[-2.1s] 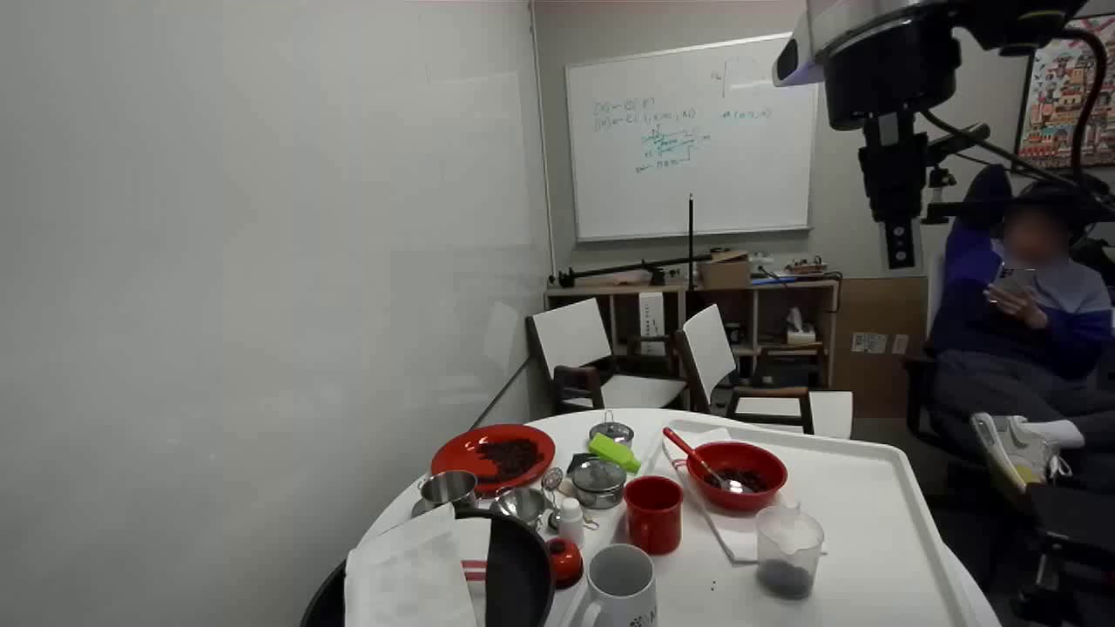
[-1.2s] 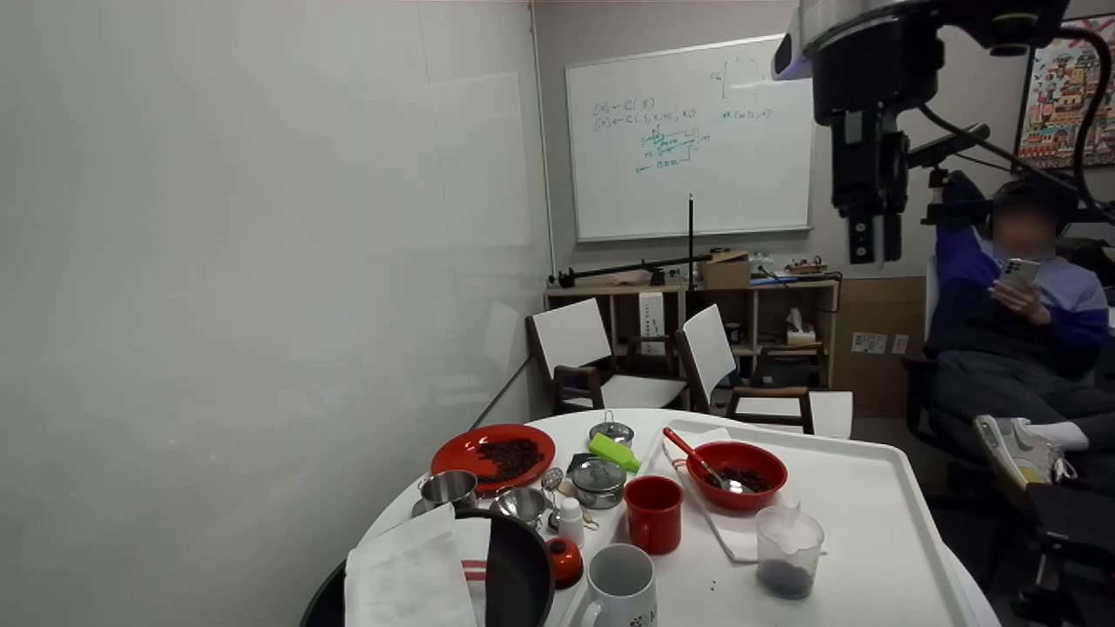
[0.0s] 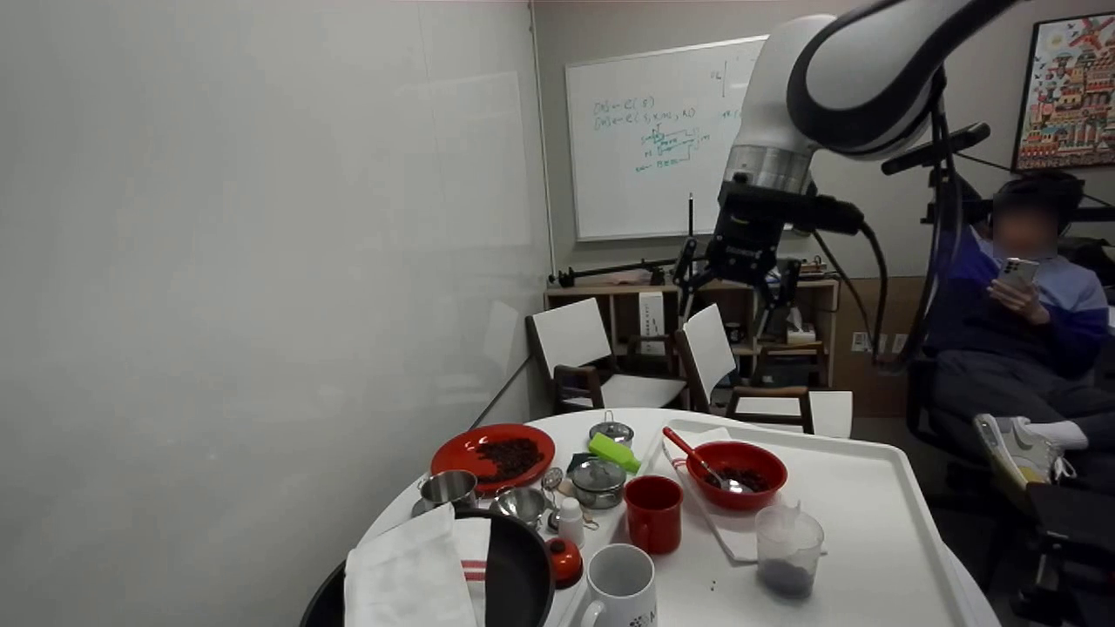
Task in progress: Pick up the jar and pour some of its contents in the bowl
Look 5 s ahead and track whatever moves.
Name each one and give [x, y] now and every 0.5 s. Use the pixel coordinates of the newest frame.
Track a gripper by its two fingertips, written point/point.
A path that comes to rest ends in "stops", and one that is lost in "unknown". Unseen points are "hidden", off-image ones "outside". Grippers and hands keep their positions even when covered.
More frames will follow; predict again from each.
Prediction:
translucent plastic measuring cup: [789, 550] [789, 550] [789, 550] [789, 550] [789, 550] [789, 550] [789, 550] [789, 550] [787, 553] [775, 525] [756, 478]
gripper: [752, 334]/[686, 321] [762, 432]/[700, 411] [800, 470]/[740, 447] [852, 517]/[782, 497] [869, 520]/[796, 503] [815, 501]/[751, 474] [819, 522]/[752, 496] [821, 515]/[758, 492] [803, 520]/[775, 510] [794, 524]/[774, 516] [764, 483]/[744, 476]

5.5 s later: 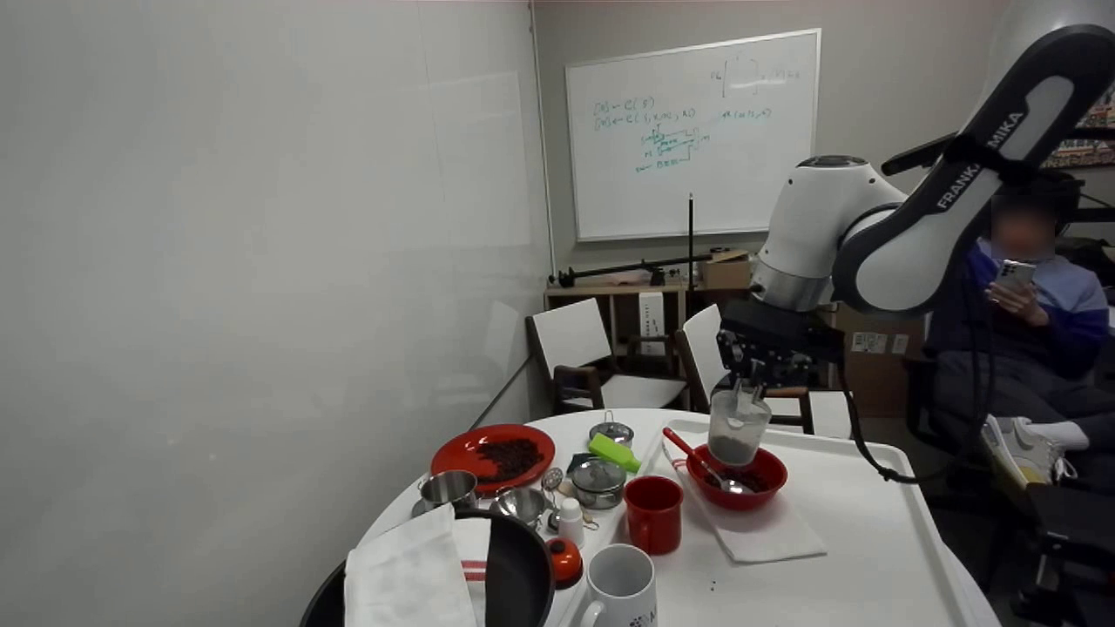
translucent plastic measuring cup: [737, 427] [737, 398] [742, 403] [746, 404] hidden hidden hidden hidden [780, 371] [771, 365] [759, 356]
gripper: [751, 400]/[734, 394] [751, 367]/[735, 361] [756, 378]/[740, 374] [754, 367]/[738, 363] [747, 344]/[731, 340] [732, 334]/[716, 331] [745, 350]/[728, 349] [757, 355]/[740, 355] [771, 353]/[754, 353] [778, 351]/[761, 351] [754, 339]/[738, 338]

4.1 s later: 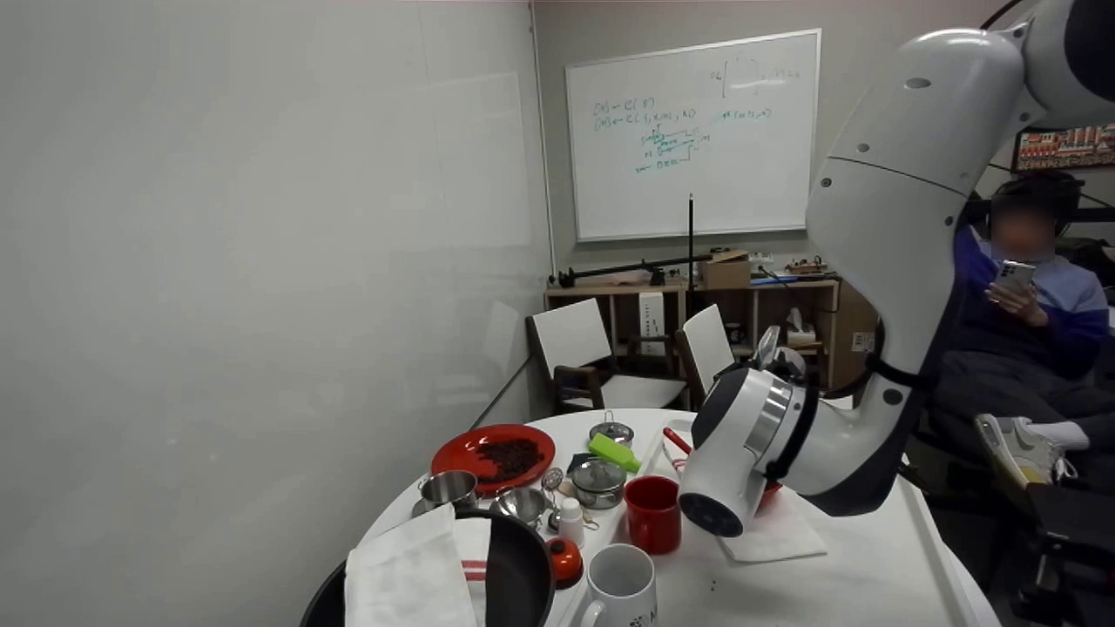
translucent plastic measuring cup: [780, 371] [768, 362] [756, 354] [751, 346] [753, 342] [757, 358] hidden hidden [761, 453] [772, 492] [778, 531]
gripper: [774, 354]/[757, 354] [774, 347]/[757, 347] [749, 337]/[733, 337] [746, 331]/[729, 330] [748, 327]/[731, 326] [748, 336]/[731, 335] [763, 366]/[747, 364] [765, 391]/[749, 388] [765, 412]/[747, 410] [776, 448]/[756, 448] [778, 489]/[757, 490]

